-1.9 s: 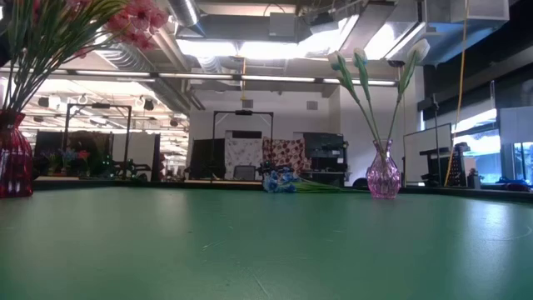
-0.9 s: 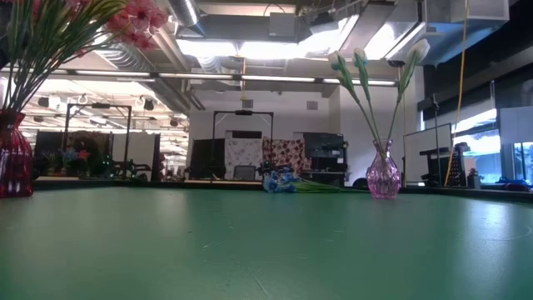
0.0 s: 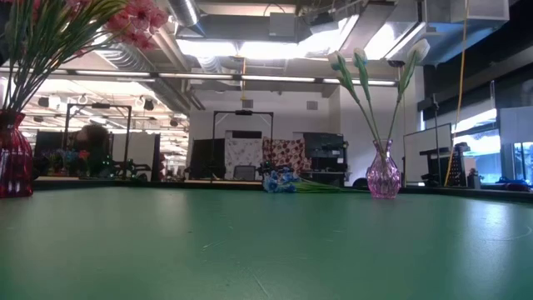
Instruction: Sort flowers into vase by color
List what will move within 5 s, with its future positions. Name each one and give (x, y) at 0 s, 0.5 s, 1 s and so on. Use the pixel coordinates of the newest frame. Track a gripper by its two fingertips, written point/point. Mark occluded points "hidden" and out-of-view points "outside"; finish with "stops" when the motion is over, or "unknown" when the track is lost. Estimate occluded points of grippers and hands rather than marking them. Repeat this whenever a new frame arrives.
blue flower bunch: (295, 182) (295, 182) (295, 182) (295, 182) (295, 182) (295, 182) (295, 182) (295, 178) (299, 158) (302, 138) (335, 76)
left gripper: (35, 55)/(25, 60) (36, 58)/(25, 63) (44, 65)/(30, 69) (60, 76)/(40, 79) (56, 70)/(36, 75) (33, 57)/(21, 62) outside outside outside outside outside
right gripper: outside outside outside outside outside (284, 65)/(294, 69) (332, 115)/(343, 121) (357, 174)/(366, 178) (350, 159)/(356, 162) (343, 143)/(346, 145) (353, 85)/(356, 86)

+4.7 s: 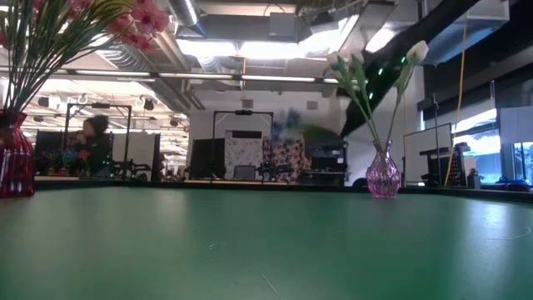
blue flower bunch: (303, 130) (356, 40) hidden hidden hidden hidden hidden hidden hidden hidden hidden
right gripper: (340, 137)/(342, 138) (361, 50)/(365, 52) outside outside outside outside outside outside outside outside outside

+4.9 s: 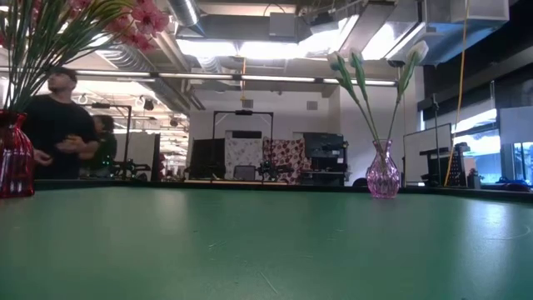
left gripper: outside outside outside outside outside outside outside outside (20, 98)/(10, 102) (31, 104)/(18, 107) (39, 107)/(25, 110)

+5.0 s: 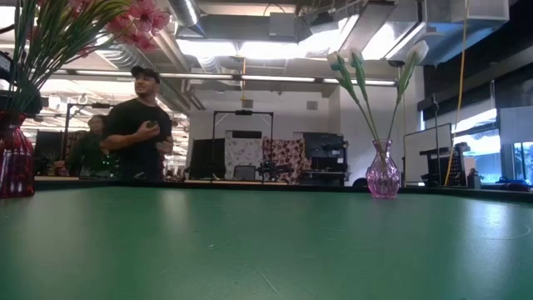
left gripper: (40, 107)/(25, 110) (39, 98)/(24, 101) (28, 70)/(17, 75) outside outside outside outside outside outside outside outside

